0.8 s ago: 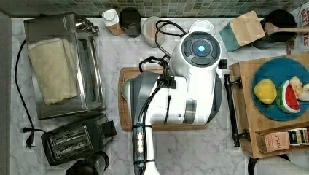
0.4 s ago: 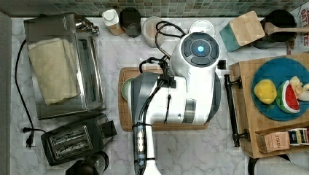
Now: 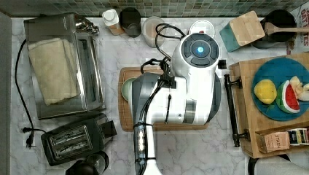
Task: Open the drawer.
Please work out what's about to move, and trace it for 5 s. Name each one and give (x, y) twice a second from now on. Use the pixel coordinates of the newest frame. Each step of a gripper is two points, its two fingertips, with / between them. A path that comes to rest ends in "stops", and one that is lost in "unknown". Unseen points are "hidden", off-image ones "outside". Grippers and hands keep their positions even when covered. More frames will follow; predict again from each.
gripper: (190, 87)/(171, 71) (195, 87)/(171, 81) (208, 87)/(184, 87) (226, 97)/(203, 96) (238, 90)/(215, 89) (238, 101)/(216, 101) (243, 101)/(221, 100) (245, 103)/(223, 101) (239, 105)/(218, 104) (237, 106)/(217, 104) (236, 107)/(216, 104)

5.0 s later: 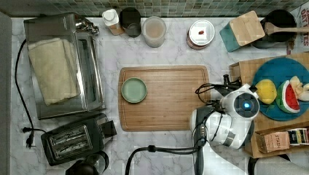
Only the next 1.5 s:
wooden drawer with black handle: (264, 107) (251, 109) (237, 111) (224, 113)
gripper: (236, 107)/(216, 104) (226, 108)/(206, 106) (198, 111)/(179, 109) (185, 112)/(166, 110)

